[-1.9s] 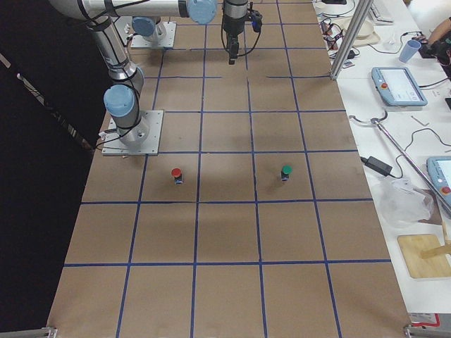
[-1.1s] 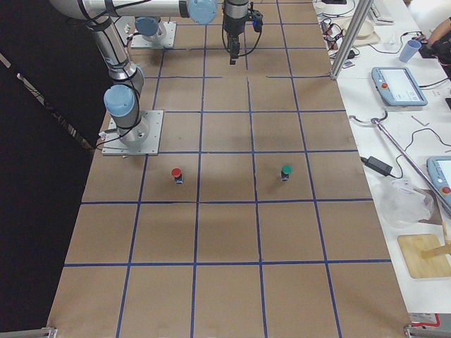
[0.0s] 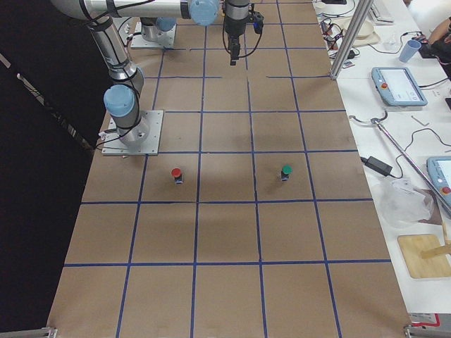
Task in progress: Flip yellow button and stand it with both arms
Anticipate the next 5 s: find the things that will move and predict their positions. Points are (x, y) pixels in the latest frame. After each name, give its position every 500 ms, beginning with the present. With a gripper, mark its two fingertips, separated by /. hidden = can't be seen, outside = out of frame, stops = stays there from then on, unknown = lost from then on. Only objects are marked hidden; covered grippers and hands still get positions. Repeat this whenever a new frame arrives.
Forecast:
robot's left gripper: outside/(221, 1) outside/(221, 6) (226, 3)/(221, 9) (225, 7)/(222, 10) (226, 3)/(224, 6) outside outside outside outside outside outside
robot's right gripper: (230, 51)/(232, 65) (232, 53)/(233, 67) (232, 53)/(234, 68) (233, 54)/(234, 68) (233, 55)/(234, 69) (237, 47)/(229, 62) (243, 29)/(226, 41) (251, 10)/(231, 17) (252, 7)/(231, 10) outside outside

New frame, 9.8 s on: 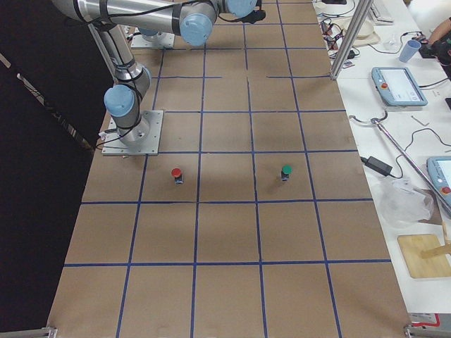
yellow push button: hidden hidden hidden (223, 58) (223, 98) (223, 132) (224, 147) (224, 162) (225, 170) stops
robot's right gripper: outside (250, 4)/(241, 8) (238, 31)/(230, 36) (219, 67)/(215, 73) (218, 96)/(218, 103) (219, 125)/(220, 133) (220, 143)/(221, 150) (219, 159)/(221, 167) (223, 165)/(224, 173) stops

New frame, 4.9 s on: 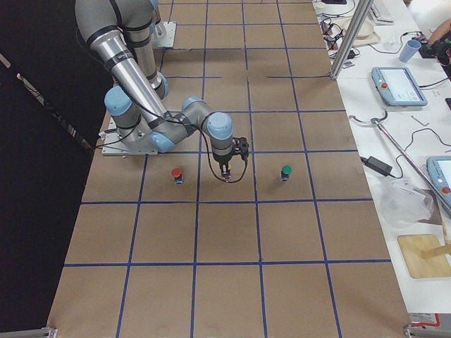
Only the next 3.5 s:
robot's right gripper: (223, 165)/(224, 173) (223, 161)/(225, 176) (226, 156)/(226, 173) (238, 132)/(238, 152) (242, 78)/(241, 94) (232, 49)/(232, 63) stops

